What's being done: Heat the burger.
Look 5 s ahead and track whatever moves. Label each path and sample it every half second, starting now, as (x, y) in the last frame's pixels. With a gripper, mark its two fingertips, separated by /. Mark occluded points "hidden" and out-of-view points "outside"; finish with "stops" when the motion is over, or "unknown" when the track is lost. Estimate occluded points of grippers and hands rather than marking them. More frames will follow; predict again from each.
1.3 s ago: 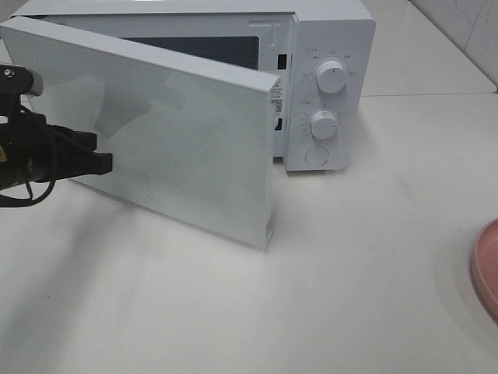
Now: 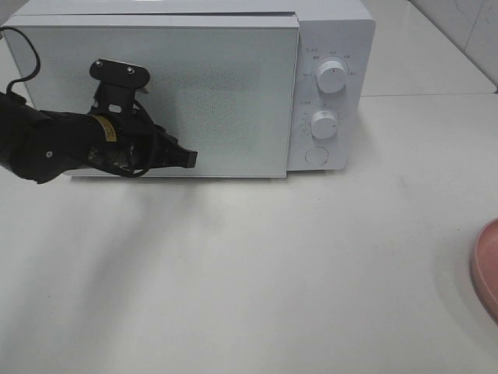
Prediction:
black robot gripper: (195, 161)/(195, 157) (219, 166)/(221, 162) (237, 138)/(238, 133) (233, 209)/(238, 202) (174, 273)/(183, 263) (32, 209)/(39, 197) outside outside outside outside outside

